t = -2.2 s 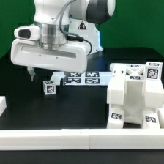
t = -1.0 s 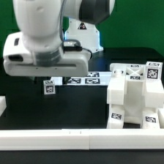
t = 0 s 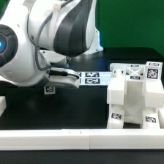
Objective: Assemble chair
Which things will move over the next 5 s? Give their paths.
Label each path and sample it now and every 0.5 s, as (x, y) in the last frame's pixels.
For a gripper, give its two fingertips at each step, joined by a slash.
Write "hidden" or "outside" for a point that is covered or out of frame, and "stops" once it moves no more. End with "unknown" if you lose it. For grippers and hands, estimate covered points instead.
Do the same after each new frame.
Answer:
white cube nut with markers: (49, 87) (48, 87) (49, 84) (56, 72) (75, 60) (86, 53) (101, 45) (112, 45) (120, 55) (121, 60) (119, 63)
gripper: (37, 83)/(59, 85) (42, 83)/(52, 84) (46, 78)/(56, 79) (52, 71)/(62, 72) (67, 60)/(78, 60) (78, 57)/(90, 57) (101, 46)/(115, 46) (106, 51)/(120, 50) (115, 63)/(129, 63) (114, 67)/(127, 67) (111, 67)/(124, 68)

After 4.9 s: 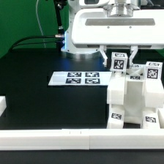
white cube nut with markers: (119, 62) (119, 65) (119, 67) (117, 67) (117, 67) (117, 67) (117, 67) (117, 67) (116, 68) (118, 68) (118, 68)
gripper: (111, 67)/(125, 67) (111, 71)/(125, 71) (111, 72)/(125, 72) (103, 69)/(133, 70) (102, 64)/(133, 64) (99, 66)/(131, 65) (106, 66)/(126, 66) (110, 65)/(122, 67) (113, 64)/(118, 68) (109, 63)/(125, 70) (104, 64)/(131, 69)

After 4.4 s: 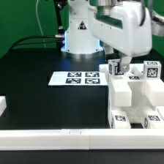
gripper: (112, 64)/(121, 69) (105, 64)/(131, 69) (102, 67)/(135, 68) (106, 68)/(126, 69) (110, 68)/(122, 70) (117, 66)/(122, 70) (120, 66)/(121, 72) (113, 67)/(130, 76) (103, 70)/(129, 75) (92, 77)/(124, 80) (91, 82)/(123, 84)

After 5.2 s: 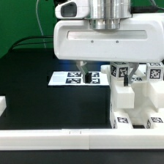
gripper: (91, 82)/(124, 84) (102, 70)/(136, 71) (103, 68)/(136, 69) (105, 68)/(136, 70) (112, 68)/(132, 70) (117, 68)/(129, 71) (121, 68)/(126, 73) (115, 67)/(130, 74) (107, 71)/(135, 74) (103, 71)/(135, 72) (111, 71)/(125, 72)

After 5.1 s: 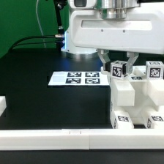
white cube nut with markers: (119, 70) (120, 71) (121, 71) (119, 69) (117, 66) (120, 65) (129, 66) (108, 66) (89, 68) (90, 67) (91, 66)
white chair assembly: (136, 96) (136, 97) (136, 97) (135, 94) (134, 91) (134, 91) (134, 95) (119, 95) (106, 97) (106, 94) (107, 92)
gripper: (111, 71)/(124, 73) (112, 71)/(118, 75) (113, 70)/(116, 75) (113, 69)/(137, 76) (109, 69)/(141, 71) (110, 71)/(130, 73) (111, 72)/(123, 74) (97, 75)/(110, 76) (81, 80)/(95, 80) (81, 76)/(95, 75) (83, 73)/(97, 73)

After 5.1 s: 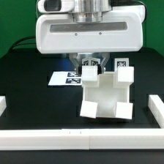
white cube nut with markers: (91, 65) (89, 61) (88, 60) (80, 63) (76, 64) stops
white chair assembly: (107, 91) (103, 87) (101, 87) (94, 90) (91, 92) stops
gripper: (83, 73)/(97, 73) (80, 71)/(93, 70) (78, 71)/(91, 71) (67, 80)/(80, 80) (62, 84)/(76, 85) (57, 74)/(87, 74) (64, 53)/(95, 49) (63, 54)/(94, 50) (61, 60)/(91, 56) (63, 63)/(92, 60) (71, 62)/(84, 62)

